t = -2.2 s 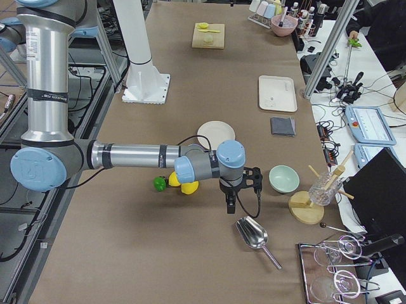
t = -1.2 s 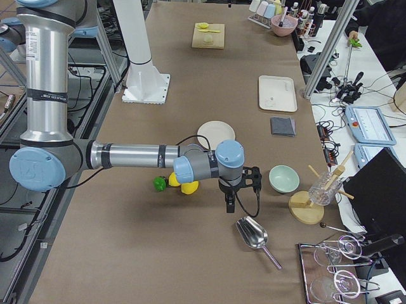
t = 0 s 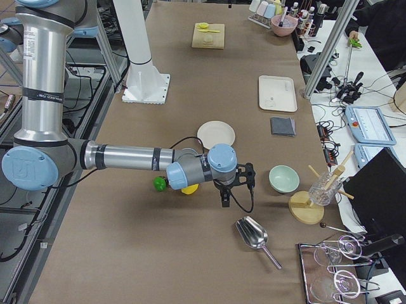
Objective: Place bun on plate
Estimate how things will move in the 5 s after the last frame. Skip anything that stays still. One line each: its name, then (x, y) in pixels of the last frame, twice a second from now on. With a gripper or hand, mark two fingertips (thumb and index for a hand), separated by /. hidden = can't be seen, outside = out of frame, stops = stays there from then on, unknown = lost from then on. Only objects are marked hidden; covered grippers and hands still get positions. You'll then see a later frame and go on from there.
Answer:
round cream plate: (216, 135) (216, 135) (216, 135) (216, 135) (216, 134) (219, 131) (221, 127) (220, 120) (216, 110) (211, 99) (208, 93)
right gripper: (226, 207)/(225, 203) (222, 189)/(221, 184) (218, 170)/(218, 166) (215, 157)/(215, 153) (214, 156)/(214, 152) (217, 151)/(217, 148) (220, 146)/(220, 143) (219, 138)/(219, 135) (215, 126)/(215, 123) (210, 113)/(210, 111) (208, 106)/(208, 104)
left gripper: (230, 8)/(230, 6) (231, 8)/(231, 6) (231, 8)/(231, 6) (232, 8)/(232, 6) (232, 8)/(232, 6) (232, 8)/(232, 7) (233, 9)/(233, 7) (230, 13)/(230, 11) (225, 21)/(225, 19) (220, 29)/(220, 27) (216, 35)/(216, 32)

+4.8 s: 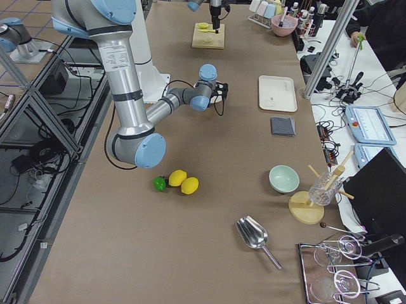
small pale bun: (208, 39) (208, 39) (208, 39) (208, 39) (208, 39) (209, 40) (211, 41) (213, 42) (211, 53) (209, 68) (206, 83)
right gripper: (208, 107)/(208, 105) (207, 106)/(207, 103) (206, 104)/(206, 102) (205, 103)/(205, 100) (204, 103)/(204, 100) (205, 104)/(205, 100) (209, 105)/(209, 102) (213, 107)/(213, 103) (217, 113)/(217, 109) (223, 121)/(223, 117) (229, 129)/(229, 126)
left gripper: (217, 34)/(217, 31) (215, 36)/(215, 33) (213, 38)/(213, 36) (211, 41)/(211, 38) (210, 41)/(210, 38) (210, 42)/(210, 39) (212, 43)/(212, 40) (213, 44)/(213, 41) (212, 54)/(212, 52) (209, 70)/(209, 67) (206, 85)/(206, 82)
human hand: (362, 37)/(358, 42) (362, 37)/(358, 42) (363, 37)/(358, 42) (363, 37)/(358, 42) (363, 37)/(359, 41) (364, 36)/(361, 39) (365, 34)/(366, 34) (366, 32)/(370, 28) outside outside outside

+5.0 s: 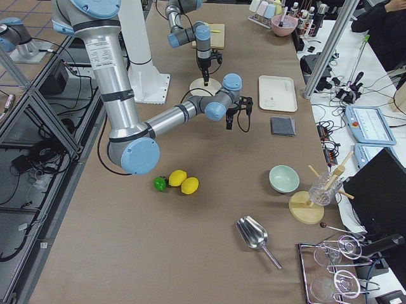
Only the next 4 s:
right gripper: (229, 130)/(229, 126) (229, 130)/(229, 126) (232, 135)/(232, 132) (240, 150)/(244, 148) (249, 165)/(255, 164) (248, 182)/(255, 182) (243, 196)/(250, 196) stops
left gripper: (206, 86)/(206, 83) (205, 88)/(205, 85) (209, 80)/(209, 76) (222, 53)/(223, 50) (236, 27)/(236, 24) outside outside outside outside

